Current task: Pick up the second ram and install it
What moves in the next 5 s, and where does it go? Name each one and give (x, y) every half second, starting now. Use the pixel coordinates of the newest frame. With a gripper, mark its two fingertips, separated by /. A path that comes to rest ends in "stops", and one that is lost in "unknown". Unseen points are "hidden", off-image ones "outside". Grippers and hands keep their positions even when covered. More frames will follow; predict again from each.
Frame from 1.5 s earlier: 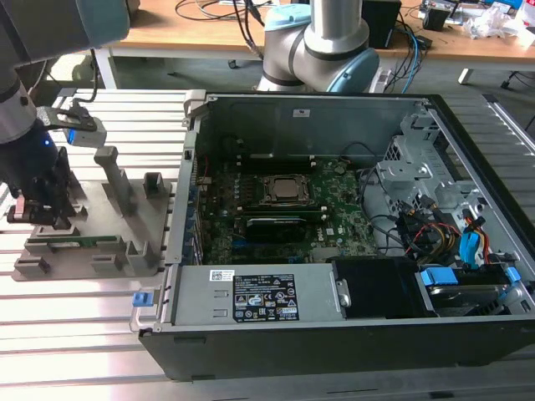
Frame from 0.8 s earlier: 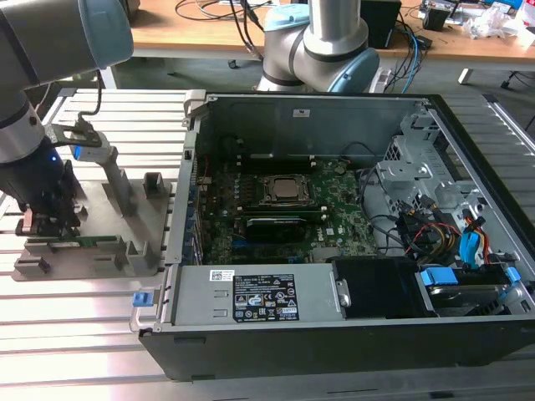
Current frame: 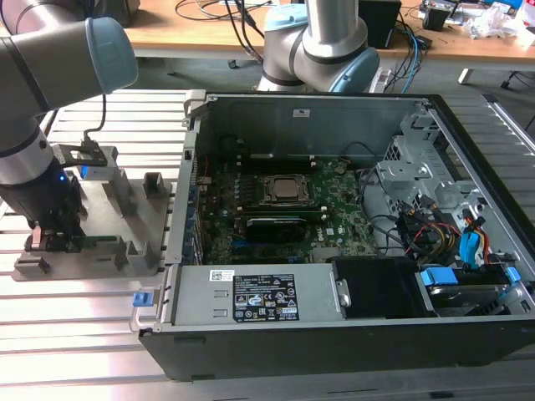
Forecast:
green RAM stick: (73, 242) (72, 242) (72, 242) (72, 242) (71, 241) (70, 240) (69, 238) (67, 234) (66, 232) (64, 228) (62, 225)
gripper: (82, 249)/(79, 260) (82, 249)/(79, 259) (81, 253)/(80, 255) (81, 253)/(80, 255) (81, 252)/(80, 255) (80, 252)/(80, 254) (78, 249)/(78, 251) (76, 246)/(76, 248) (75, 244)/(74, 246) (73, 241)/(73, 244) (71, 238)/(70, 240)

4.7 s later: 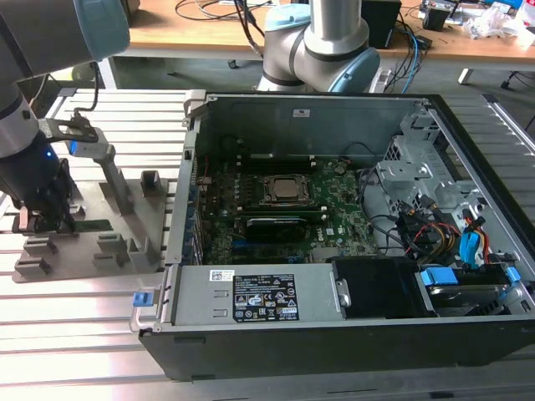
green RAM stick: (63, 227) (61, 223) (59, 219) (57, 215) (53, 210) (51, 206) (49, 202) (46, 198) (42, 192) (38, 184) (34, 178)
gripper: (72, 240)/(72, 242) (70, 236)/(70, 239) (67, 232)/(67, 234) (65, 228)/(65, 230) (63, 224)/(62, 226) (60, 219)/(59, 222) (58, 216)/(57, 219) (56, 212)/(55, 214) (52, 206)/(51, 209) (48, 200)/(47, 202) (45, 195)/(44, 197)

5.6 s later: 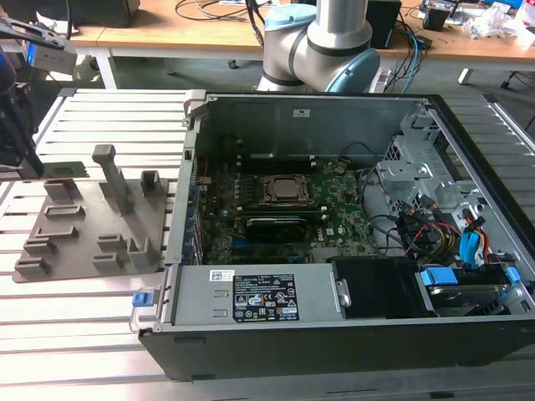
green RAM stick: (30, 171) (23, 159) (16, 147) (14, 141) (14, 137) (24, 135) (43, 135) (61, 135) (80, 135) (100, 135) (120, 135)
gripper: (41, 189)/(40, 191) (35, 180)/(34, 182) (28, 168)/(27, 171) (20, 156)/(19, 159) (19, 155)/(18, 158) (32, 155)/(31, 158) (51, 155)/(50, 157) (71, 154)/(70, 157) (89, 154)/(88, 156) (106, 153)/(105, 156) (122, 153)/(122, 155)

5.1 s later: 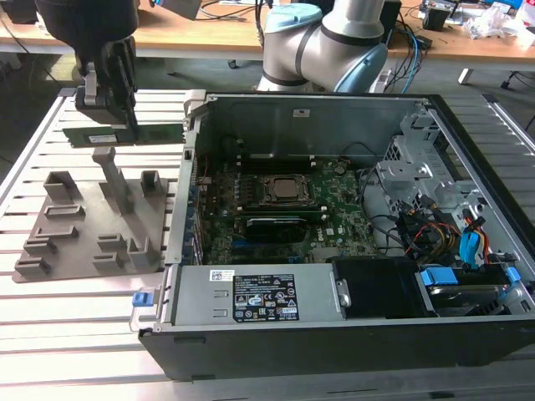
green RAM stick: (125, 135) (142, 135) (159, 135) (175, 135) (189, 135) (207, 136) (227, 136) (246, 136) (266, 136) (297, 138) (308, 141)
gripper: (126, 153)/(126, 155) (141, 152)/(140, 155) (160, 152)/(159, 154) (177, 152)/(177, 154) (191, 151)/(191, 154) (208, 151)/(208, 153) (222, 151)/(222, 153) (241, 150)/(241, 152) (262, 150)/(262, 152) (297, 149)/(298, 152) (309, 150)/(310, 153)

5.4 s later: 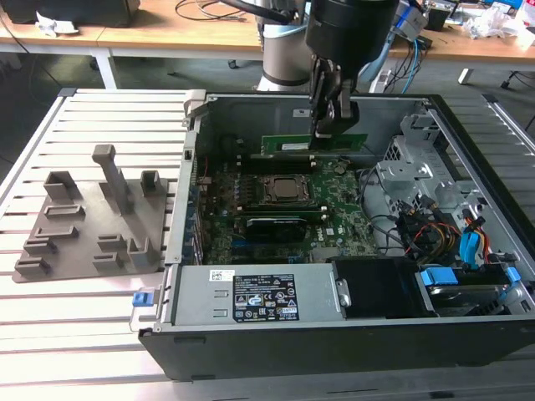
green RAM stick: (313, 144) (311, 142) (310, 139) (308, 141) (308, 143) (308, 143) (307, 145) (307, 148) stops
gripper: (313, 154)/(313, 157) (312, 153)/(312, 156) (309, 148)/(309, 150) (308, 150)/(308, 152) (307, 152)/(308, 154) (307, 152)/(308, 154) (307, 152)/(308, 154) (307, 154)/(307, 156) (306, 161)/(306, 163) stops

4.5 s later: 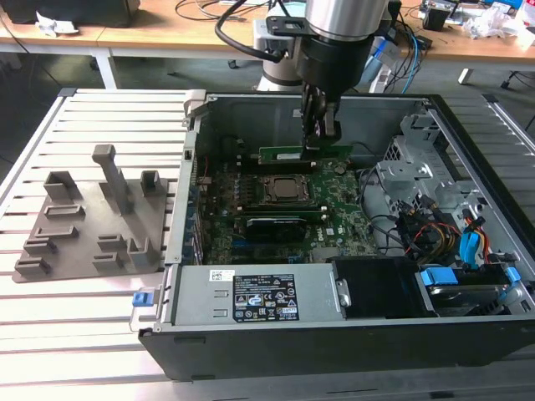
green RAM stick: (305, 155) (303, 151) (302, 152) (301, 157) (300, 161) (300, 165) (300, 169) (299, 171) (299, 175) (297, 178) (294, 182)
gripper: (305, 163)/(305, 165) (303, 160)/(304, 162) (302, 159)/(302, 161) (301, 164)/(302, 166) (301, 168)/(301, 170) (300, 172)/(300, 174) (299, 176)/(300, 178) (299, 178)/(299, 180) (299, 181)/(299, 183) (298, 184)/(298, 186) (296, 188)/(297, 189)

